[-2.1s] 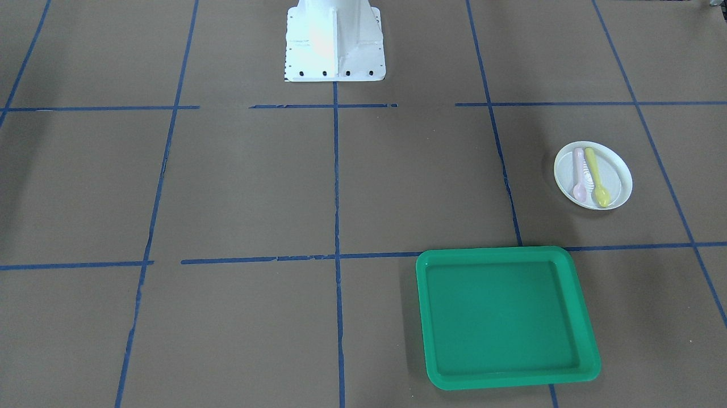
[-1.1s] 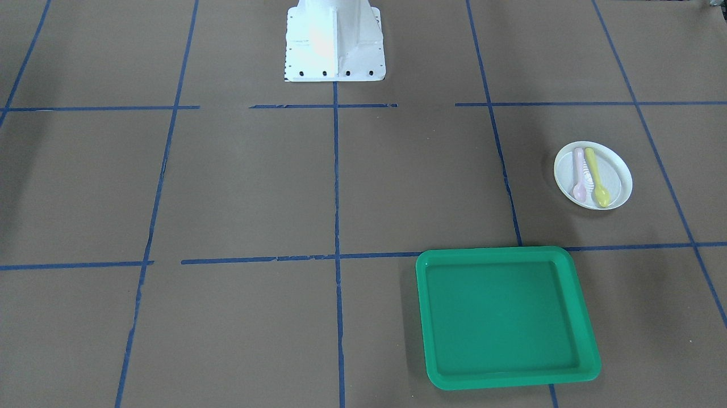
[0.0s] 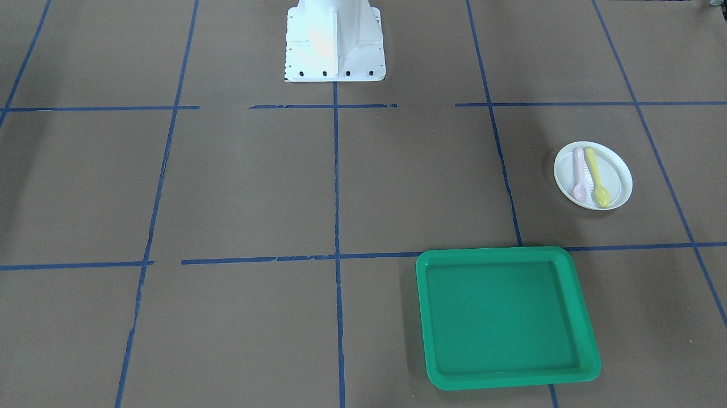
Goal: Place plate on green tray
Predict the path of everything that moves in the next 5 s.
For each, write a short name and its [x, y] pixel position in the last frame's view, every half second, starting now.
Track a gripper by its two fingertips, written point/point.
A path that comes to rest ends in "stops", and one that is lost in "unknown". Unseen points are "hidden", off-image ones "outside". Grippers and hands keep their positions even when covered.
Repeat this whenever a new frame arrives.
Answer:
white plate: [593, 175] [593, 175] [593, 175] [593, 175] [594, 175] [596, 176] [606, 185] [618, 198] [627, 217] [618, 254] [582, 274]
yellow plastic spoon: [596, 177] [596, 177] [596, 177] [596, 177] [598, 177] [599, 178] [609, 187] [621, 200] [629, 218] [621, 254] [585, 273]
pink plastic spoon: [579, 175] [579, 175] [579, 175] [579, 175] [581, 175] [583, 176] [592, 186] [603, 200] [610, 220] [602, 257] [566, 278]
robot's left gripper: outside [678, 181]/[647, 185] [635, 165]/[603, 165] [646, 163]/[613, 163] [646, 172]/[614, 172] [632, 176]/[618, 175] [619, 171]/[618, 171] [650, 172]/[649, 172] [660, 206]/[659, 206] [647, 245]/[647, 245] [607, 261]/[607, 262]

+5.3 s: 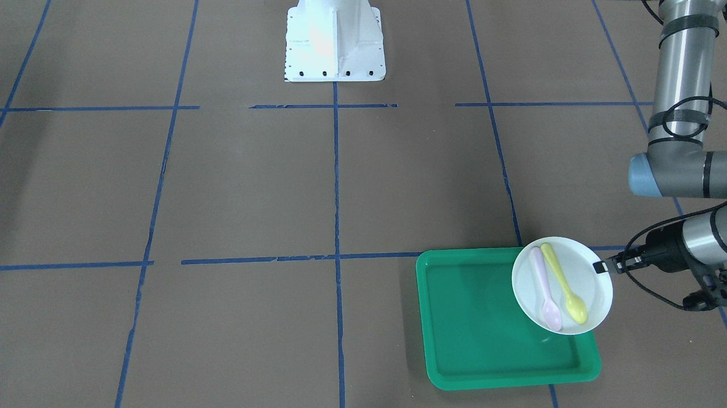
white plate: [562, 286] [545, 293] [529, 301] [519, 309] [506, 313] stops
yellow plastic spoon: [565, 284] [547, 292] [532, 300] [521, 308] [509, 311] stops
pink plastic spoon: [546, 290] [529, 298] [515, 306] [504, 314] [492, 318] stops
robot's left gripper: [591, 270]/[590, 270] [574, 277]/[573, 278] [564, 288]/[563, 288] [548, 290]/[548, 290] [550, 292]/[544, 294] [566, 290]/[546, 298] [608, 283]/[585, 293] [689, 251]/[662, 260] outside outside outside

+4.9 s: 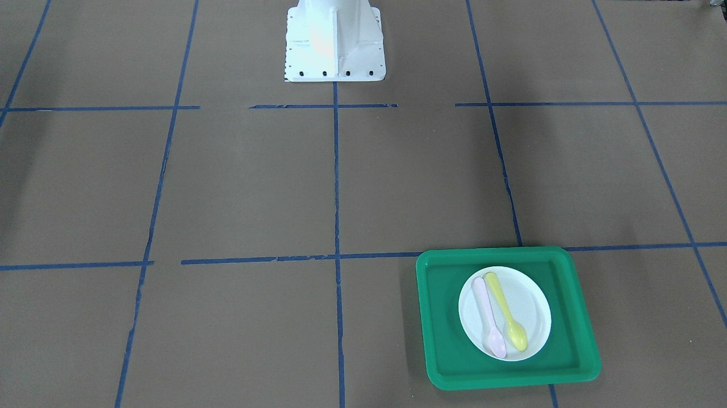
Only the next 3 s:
robot's left gripper: outside outside/[725, 106] outside outside outside outside outside

